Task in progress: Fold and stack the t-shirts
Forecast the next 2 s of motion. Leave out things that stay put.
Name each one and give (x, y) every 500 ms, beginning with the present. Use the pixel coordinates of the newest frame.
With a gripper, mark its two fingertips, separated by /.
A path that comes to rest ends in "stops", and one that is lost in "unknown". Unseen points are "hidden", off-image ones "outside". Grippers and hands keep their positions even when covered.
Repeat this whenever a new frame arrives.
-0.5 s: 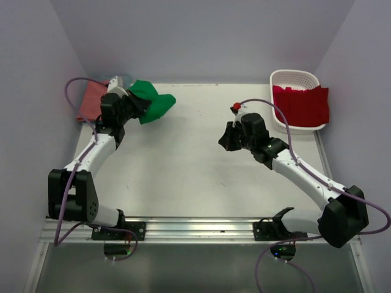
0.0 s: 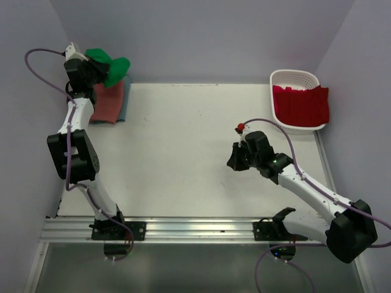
green t-shirt: (108, 67) (103, 93) (106, 96) stops
robot's left gripper: (106, 66)/(107, 66) (106, 103)/(107, 102) (106, 106)/(112, 91) (123, 108)/(133, 102) (144, 127)/(157, 131)
robot's right gripper: (228, 163)/(228, 163) (229, 167)/(229, 167) (222, 170)/(236, 167) (223, 168)/(242, 164) (227, 161)/(247, 158)

